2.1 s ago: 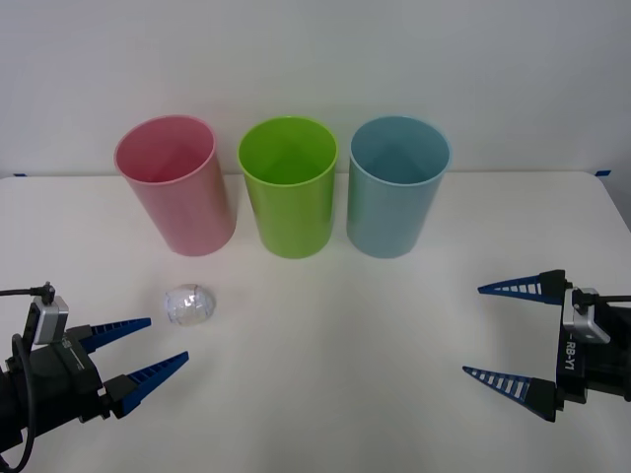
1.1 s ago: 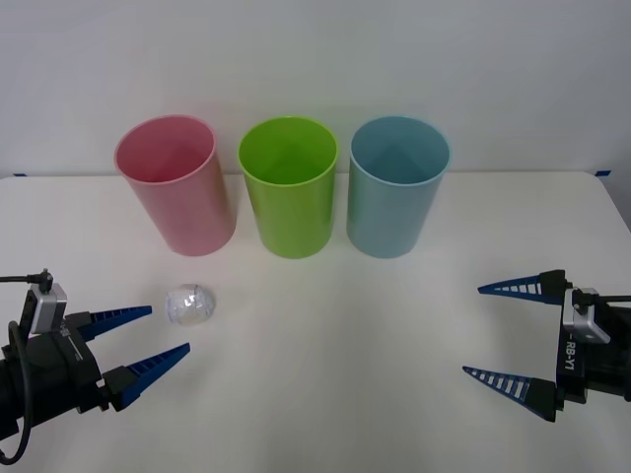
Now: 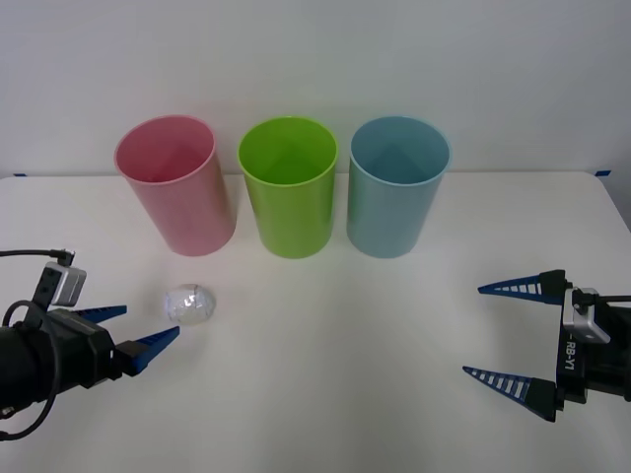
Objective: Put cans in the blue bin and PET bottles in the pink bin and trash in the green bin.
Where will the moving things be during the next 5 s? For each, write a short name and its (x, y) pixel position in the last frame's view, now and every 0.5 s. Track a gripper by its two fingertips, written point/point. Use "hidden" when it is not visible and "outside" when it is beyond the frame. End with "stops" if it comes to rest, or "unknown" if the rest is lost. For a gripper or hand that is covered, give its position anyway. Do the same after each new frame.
robot's left gripper: (176, 332)/(127, 311) (177, 332)/(127, 307) (179, 322)/(133, 298) (195, 317)/(150, 294) (198, 314)/(154, 291) (210, 310)/(168, 288) (215, 312)/(173, 290) (216, 317)/(174, 296) (221, 318)/(179, 296) (208, 307)/(190, 298) (208, 304)/(199, 299)

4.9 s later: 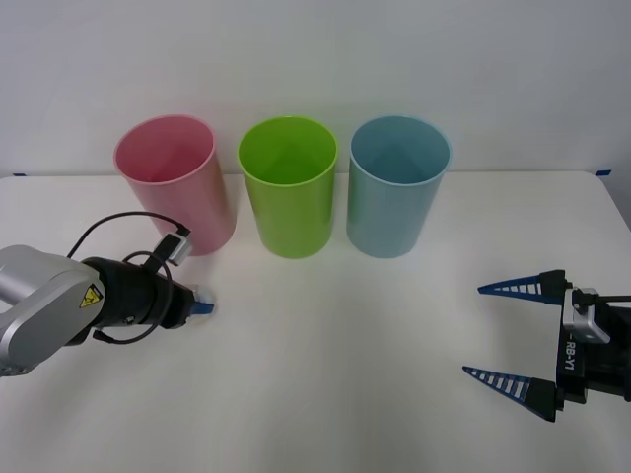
crumpled white paper ball: (192, 303) (197, 303) (188, 291) (185, 256) (181, 222) (193, 174) (216, 116) (240, 89) (265, 95) (275, 108) (278, 119)
robot's left gripper: (205, 304)/(196, 299) (211, 304)/(203, 298) (205, 289)/(197, 283) (208, 272)/(201, 263) (203, 228)/(196, 218) (197, 157)/(188, 148) (235, 90)/(225, 84) (265, 74)/(255, 71) (293, 89)/(282, 86) (293, 102)/(282, 98) (295, 115)/(284, 112)

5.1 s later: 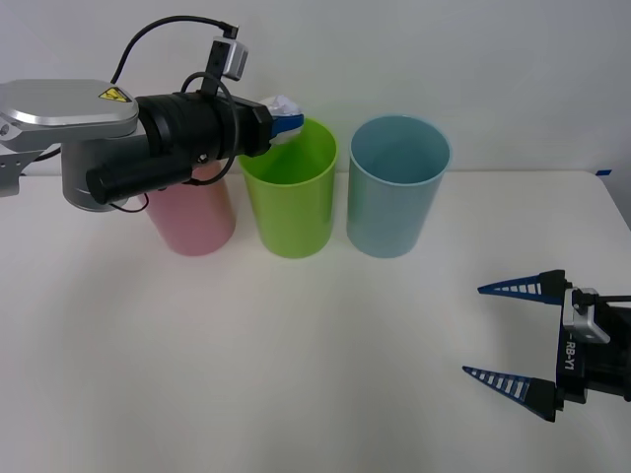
crumpled white paper ball: (278, 120) (273, 126) (277, 136) (303, 189) hidden hidden hidden hidden hidden hidden hidden
robot's left gripper: (295, 116)/(284, 112) (292, 121)/(281, 118) (295, 124)/(273, 118) (311, 119)/(262, 106) (313, 113)/(264, 101) (324, 71)/(277, 63) (317, 51)/(278, 45) (263, 104)/(235, 85) (208, 173)/(183, 148) (183, 248)/(157, 216) (176, 302)/(143, 274)

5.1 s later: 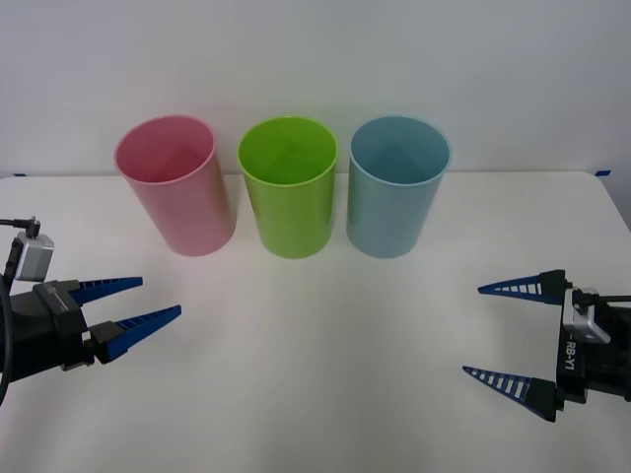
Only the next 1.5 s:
robot's left gripper: (176, 309)/(142, 282) (173, 364)/(135, 331) (166, 385)/(126, 347) (171, 382)/(132, 343)

